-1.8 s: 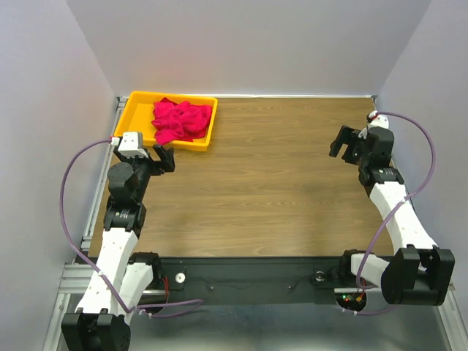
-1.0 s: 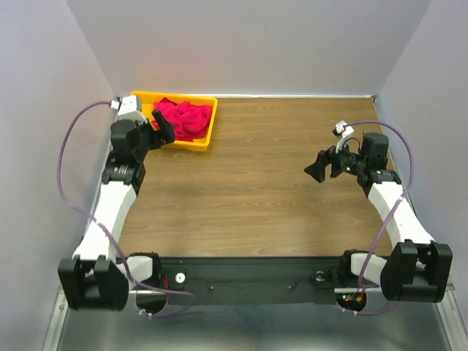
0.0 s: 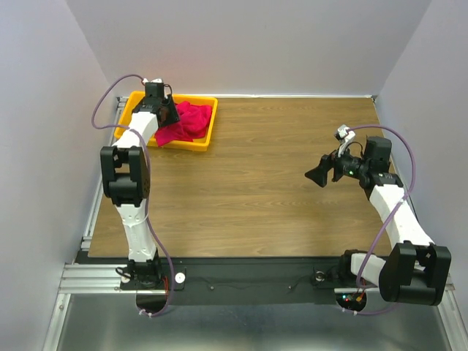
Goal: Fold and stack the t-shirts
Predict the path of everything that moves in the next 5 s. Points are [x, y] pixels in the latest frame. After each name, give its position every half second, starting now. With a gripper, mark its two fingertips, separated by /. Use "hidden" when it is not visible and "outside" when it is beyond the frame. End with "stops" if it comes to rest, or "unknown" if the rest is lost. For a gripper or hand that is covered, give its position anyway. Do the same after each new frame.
red t-shirt: [181, 121] [185, 107] [204, 92] [233, 76] [273, 139] [269, 161] [266, 184] [266, 184] [266, 184] [265, 184] [278, 179]
robot's left gripper: [166, 123]/[177, 120] [177, 103]/[177, 103] [188, 18]/[188, 18] [234, 14]/[234, 14] [272, 89]/[272, 89] [239, 132]/[260, 139] [208, 179]/[228, 182] [212, 192]/[230, 191] [212, 194]/[229, 193] [209, 194]/[227, 192] [207, 192]/[224, 190]
robot's right gripper: [305, 173]/[320, 161] [307, 172]/[322, 160] [309, 171]/[323, 160] [312, 170]/[328, 160] [317, 168]/[334, 158] [317, 172]/[334, 162] [306, 185]/[316, 172] [285, 196]/[292, 181] [279, 212]/[283, 194] [273, 193]/[273, 193] [318, 148]/[318, 148]

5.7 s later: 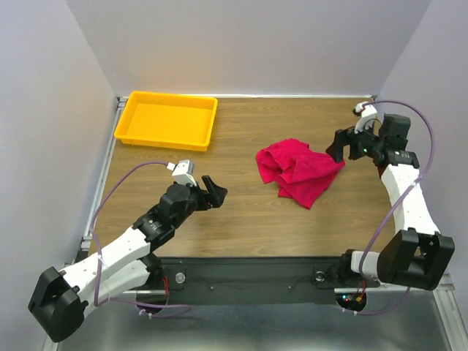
red t-shirt: [300, 170] [300, 170] [296, 169] [283, 164] [292, 158] [295, 157] [298, 152] [316, 133] [335, 122] [304, 169] [282, 182]
robot's left gripper: [207, 191]/[225, 189] [209, 187]/[228, 186] [211, 184]/[229, 182] [213, 173]/[232, 178] [234, 169]/[249, 185] [263, 171]/[274, 188] [276, 177]/[276, 177] [307, 100]/[307, 100] [276, 83]/[276, 83] [240, 140]/[240, 140] [212, 122]/[229, 132]
robot's right gripper: [325, 150]/[346, 142] [286, 166]/[305, 155] [299, 157]/[299, 157] [281, 135]/[281, 135] [316, 106]/[316, 106] [316, 110]/[316, 110] [319, 108]/[319, 108] [371, 72]/[371, 72] [342, 105]/[342, 105] [272, 214]/[272, 214] [262, 210]/[260, 190]

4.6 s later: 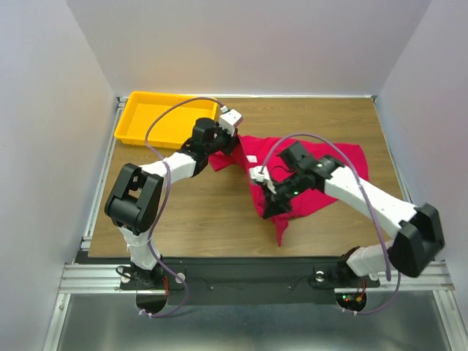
red t-shirt: [298, 178] [282, 182] [282, 182] [282, 182] [288, 186] [298, 191] [300, 192] [300, 192] [295, 193] [289, 195] [288, 196]
robot's left gripper: [239, 139]/[239, 139] [208, 120]/[226, 130] [209, 168]/[224, 171] [215, 189]/[227, 189] [214, 191]/[227, 191] [214, 191]/[227, 191] [213, 183]/[226, 184] stops
robot's right gripper: [262, 217]/[262, 217] [277, 188]/[282, 167] [347, 163]/[366, 162] [356, 178]/[373, 180] [372, 194]/[372, 194] [376, 188]/[400, 182] [331, 161]/[343, 156] [330, 166]/[340, 163] [320, 170]/[320, 170] [304, 202]/[308, 190] [308, 170]/[318, 165]

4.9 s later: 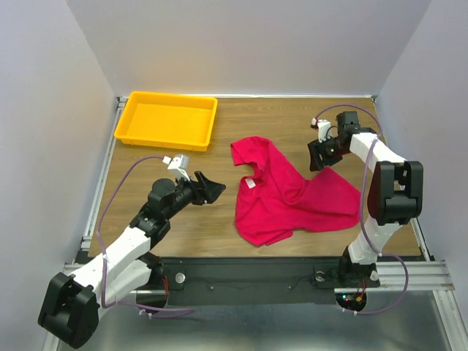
robot's left gripper: [211, 185]/[224, 185] [211, 186]/[225, 187] [218, 190]/[231, 190] [219, 191]/[231, 191] stops
robot's right gripper: [310, 169]/[321, 164] [300, 177]/[308, 172] [326, 172]/[338, 167] [327, 174]/[330, 173] [342, 175]/[342, 175] [334, 210]/[339, 193] [315, 195]/[324, 191] [310, 194]/[311, 194] [329, 152]/[329, 152] [313, 186]/[315, 181] [310, 185]/[318, 174]

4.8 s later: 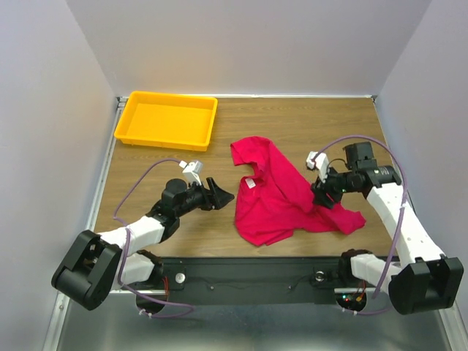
robot's right gripper: [312, 201]/[318, 189] [313, 193]/[320, 180] [318, 205]/[319, 192] [282, 198]/[282, 198] [283, 205]/[287, 190] [284, 199]/[281, 183] [276, 196]/[273, 183] [274, 192]/[274, 190] [274, 193]/[274, 183] [274, 210]/[272, 198] [273, 205]/[272, 200]

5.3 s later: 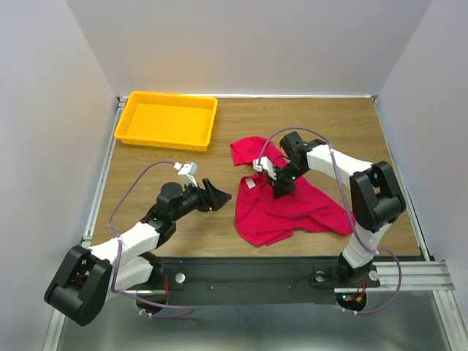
red t-shirt: [282, 198] [282, 197] [284, 197] [286, 195] [289, 193] [291, 192] [292, 191] [293, 190] [296, 186] stops
robot's left gripper: [218, 194]/[230, 195] [218, 194]/[230, 195] [230, 169]/[243, 170] [240, 157]/[252, 156] [237, 150]/[250, 148] [235, 155]/[248, 153] [240, 151]/[250, 149] [241, 153]/[251, 151] [242, 156]/[242, 156] [226, 139]/[226, 139] [227, 162]/[227, 162]
robot's right gripper: [274, 198]/[274, 198] [279, 187]/[279, 187] [306, 167]/[306, 167] [321, 163]/[321, 163] [336, 155]/[336, 155] [343, 150]/[343, 150] [343, 150]/[343, 150] [346, 147]/[346, 147] [361, 132]/[361, 132] [374, 125]/[374, 125] [375, 139]/[375, 139]

